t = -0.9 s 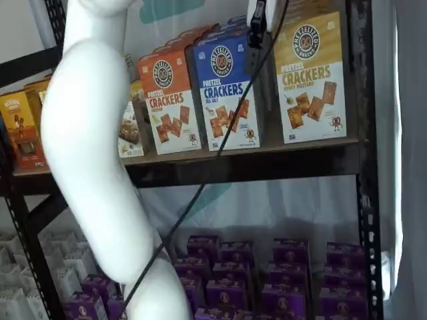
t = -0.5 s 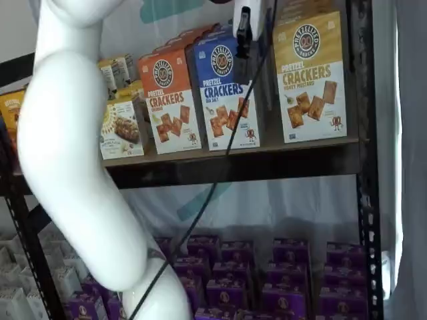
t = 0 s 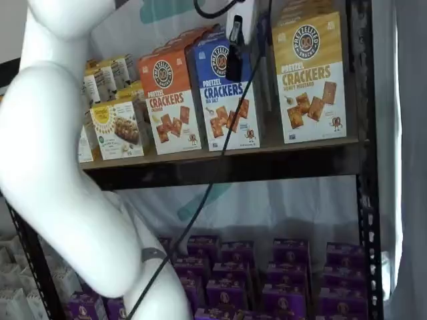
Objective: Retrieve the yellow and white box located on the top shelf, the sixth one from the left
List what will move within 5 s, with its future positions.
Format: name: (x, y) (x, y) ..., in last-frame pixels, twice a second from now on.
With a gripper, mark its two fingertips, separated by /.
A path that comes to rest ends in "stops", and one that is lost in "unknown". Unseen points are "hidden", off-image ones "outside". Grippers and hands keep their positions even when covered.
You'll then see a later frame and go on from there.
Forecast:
robot gripper: (233, 80)/(236, 57) (238, 63)/(241, 45) (252, 54)/(254, 40) (266, 47)/(268, 35) (277, 46)/(278, 36) (285, 47)/(286, 37) (290, 49)/(291, 39) (293, 50)/(294, 41) (295, 52)/(295, 43) (295, 54)/(296, 45) (295, 55)/(296, 48)

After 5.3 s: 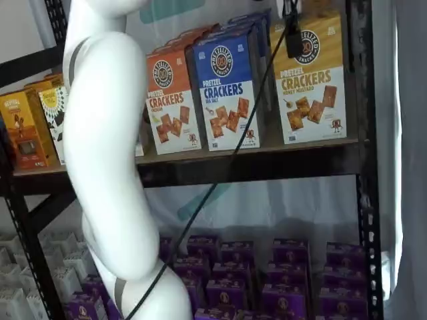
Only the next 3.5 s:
yellow and white pretzel cracker box: (310, 81) (310, 80) (310, 80) (310, 80) (311, 81) (309, 80) (303, 83) (297, 87)
robot gripper: (295, 56)/(296, 49) (295, 56)/(297, 50) (296, 55)/(297, 50) (296, 56)/(298, 50) (296, 56)/(298, 51) (294, 55)/(296, 50) (287, 57)/(289, 52) (280, 61)/(283, 55)

